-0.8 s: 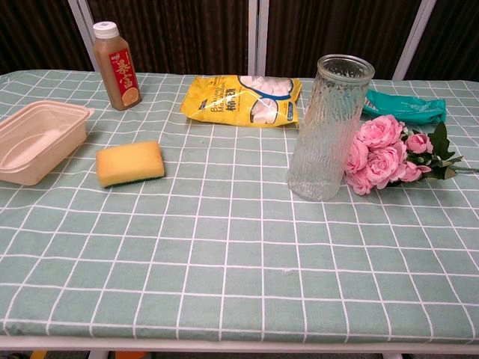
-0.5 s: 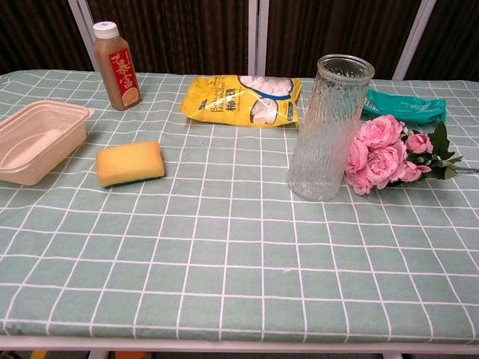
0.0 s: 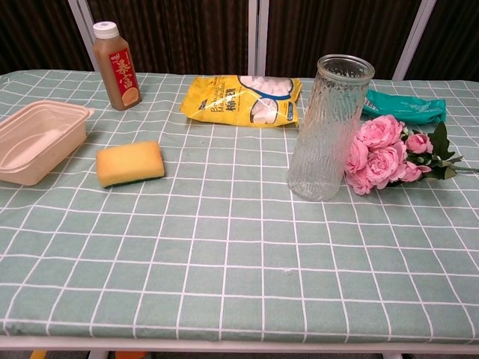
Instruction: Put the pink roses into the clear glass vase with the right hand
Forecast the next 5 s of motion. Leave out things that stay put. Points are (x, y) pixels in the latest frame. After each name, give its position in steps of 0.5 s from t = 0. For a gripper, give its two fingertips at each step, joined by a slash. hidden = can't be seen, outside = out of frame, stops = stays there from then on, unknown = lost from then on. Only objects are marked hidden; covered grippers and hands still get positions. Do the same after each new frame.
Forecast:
pink rose bouquet: (409, 156) (409, 156) (409, 156) (409, 156) (430, 126) hidden (388, 12) (358, 26) (367, 24) (358, 40) (355, 46)
right gripper: outside (462, 87)/(478, 153) (385, 113)/(413, 185) (369, 118)/(388, 185) (416, 102)/(424, 148) outside outside outside outside (370, 0)/(389, 9) (378, 0)/(415, 0)

